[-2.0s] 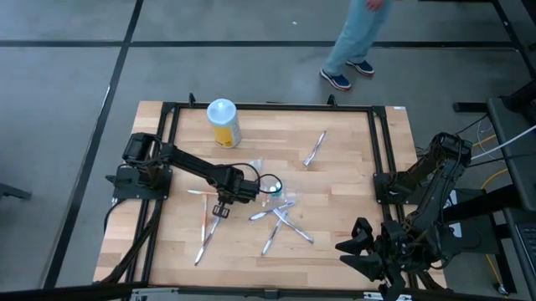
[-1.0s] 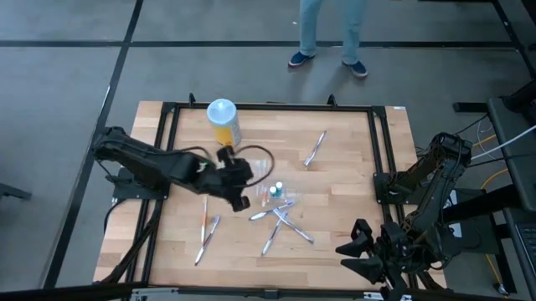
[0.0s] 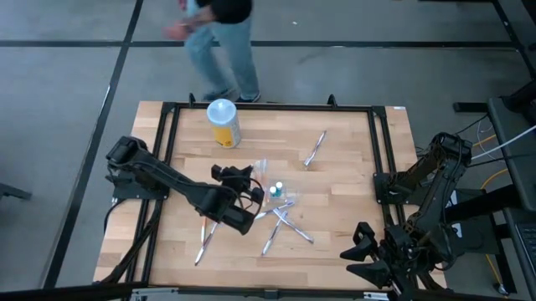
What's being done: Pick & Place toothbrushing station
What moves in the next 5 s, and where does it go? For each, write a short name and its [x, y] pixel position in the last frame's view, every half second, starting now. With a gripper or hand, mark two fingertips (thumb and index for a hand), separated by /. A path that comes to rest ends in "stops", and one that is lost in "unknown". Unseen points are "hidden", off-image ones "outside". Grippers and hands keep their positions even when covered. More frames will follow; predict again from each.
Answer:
orange and white toothbrush: [204, 220] [204, 220] [204, 220] hidden [204, 220] [204, 220] [210, 212] [216, 204] [224, 196] [237, 186] [251, 176]
hand on the left: [180, 6]/[183, 11] outside [4, 132]/[1, 141] outside outside outside outside outside outside outside outside
hand on the right: [167, 30]/[167, 37] [73, 61]/[72, 68] [12, 130]/[10, 140] outside outside outside outside outside outside outside outside
robot's left gripper: [252, 166]/[252, 166] [247, 165]/[251, 167] [234, 174]/[243, 180] [203, 210]/[210, 210] [198, 209]/[203, 209] [201, 213]/[206, 213] [202, 216]/[204, 216] [205, 213]/[205, 213] [229, 188]/[230, 188] [239, 166]/[240, 166] [250, 171]/[251, 172]

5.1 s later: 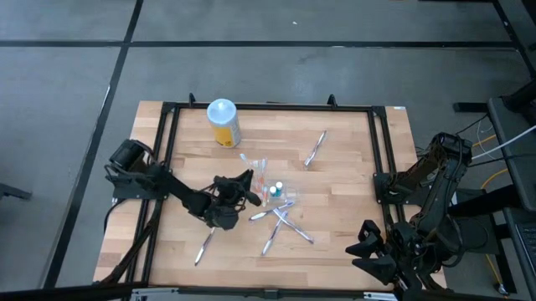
purple and white toothbrush: [207, 241] [207, 241] [207, 241] [207, 241] [207, 241] [207, 241] [210, 237] [216, 226] [229, 247] [232, 253] [232, 253]
robot's left gripper: [252, 170]/[253, 170] [263, 174]/[265, 176] [255, 176]/[260, 181] [236, 228]/[237, 233] [215, 248]/[218, 250] [211, 227]/[215, 229] [208, 229]/[212, 231] [213, 224]/[214, 224] [227, 221]/[227, 221] [220, 249]/[222, 254] [213, 252]/[216, 260]
robot's right gripper: [353, 261]/[347, 250] [353, 260]/[347, 249] [353, 261]/[347, 250] [357, 269]/[349, 256] [358, 270]/[351, 257] [362, 268]/[354, 255] [368, 270]/[360, 256] stops

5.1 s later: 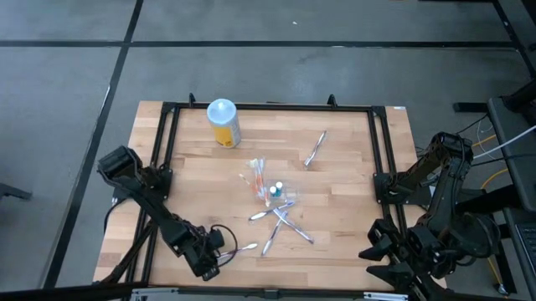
purple and white toothbrush: [232, 253] [231, 248] [230, 244] [240, 231] [250, 230] [261, 233] [271, 237] stops
robot's left gripper: [213, 253]/[216, 261] [213, 251]/[216, 256] [214, 251]/[215, 252] [226, 239]/[226, 239] [254, 253]/[254, 254] [267, 258]/[266, 259] [269, 258]/[269, 259] [271, 254]/[271, 255] [270, 256]/[270, 257] [268, 257]/[268, 258] [264, 259]/[263, 260]
robot's right gripper: [367, 268]/[359, 255] [364, 265]/[357, 251] [364, 265]/[357, 251] [364, 268]/[357, 254] [334, 264]/[327, 252] [303, 244]/[300, 234] [286, 226]/[284, 217] [274, 227]/[272, 218] [265, 230]/[263, 221] [265, 231]/[264, 226] [267, 233]/[267, 232]

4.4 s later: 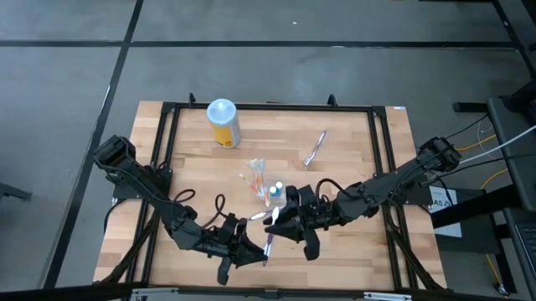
purple and white toothbrush: [271, 237] [271, 237] [280, 230] [302, 212] [298, 196] [296, 190] [294, 184] [293, 185] [288, 181] stops
robot's left gripper: [269, 257]/[268, 257] [264, 259]/[264, 260] [255, 267]/[254, 274] [230, 273]/[230, 279] [233, 265]/[234, 269] [246, 258]/[247, 263] [251, 258]/[252, 263] [252, 268]/[254, 274] [256, 258]/[258, 262] [243, 267]/[246, 272] [241, 271]/[243, 276]
robot's right gripper: [265, 230]/[263, 223] [267, 233]/[267, 232] [270, 234]/[269, 233] [299, 207]/[299, 206] [302, 184]/[302, 184] [299, 168]/[299, 167] [292, 175]/[292, 173] [296, 190]/[296, 184] [309, 220]/[309, 214] [306, 236]/[308, 231] [305, 235]/[308, 230]

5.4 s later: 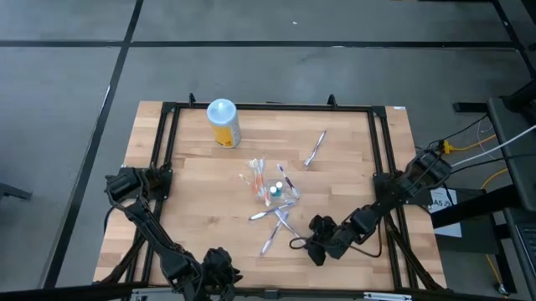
purple and white toothbrush: [291, 229] [284, 238] [272, 250] [266, 257] [269, 253] [272, 252] [273, 251] [274, 249] [271, 245] [274, 233] [284, 213]
robot's left gripper: [240, 272]/[243, 276] [241, 273]/[243, 277] [251, 267]/[253, 271] [261, 253]/[265, 258] [264, 247]/[267, 251] [267, 240]/[270, 244] [270, 237]/[273, 239] [272, 238]/[272, 238] [272, 240]/[272, 240] [278, 230]/[278, 230] [294, 178]/[295, 179]
robot's right gripper: [304, 246]/[307, 241] [300, 252]/[300, 252] [289, 270]/[289, 270] [284, 270]/[284, 270] [284, 270]/[284, 270] [285, 271]/[285, 271] [283, 270]/[283, 270] [283, 270]/[283, 270] [278, 274]/[278, 267] [301, 276]/[302, 265] [320, 284]/[321, 275]

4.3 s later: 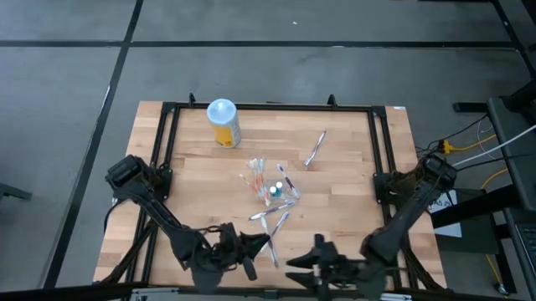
purple and white toothbrush: [270, 242] [280, 221] [290, 200] [301, 180] stops
robot's left gripper: [270, 235]/[270, 235] [290, 199]/[290, 199] [299, 166]/[300, 167] [303, 173]/[303, 174] [302, 177]/[305, 181] [299, 177]/[305, 185] [295, 178]/[300, 186] [290, 183]/[293, 188] [287, 195]/[290, 200] [272, 195]/[275, 201] [268, 197]/[272, 202]
robot's right gripper: [285, 274]/[285, 263] [316, 284]/[317, 275] [327, 284]/[327, 275] [334, 286]/[333, 276] [334, 286]/[334, 277] [336, 284]/[336, 275] [336, 279]/[336, 270] [323, 235]/[326, 231] [316, 207]/[318, 207] [322, 179]/[325, 181] [318, 167]/[321, 169]

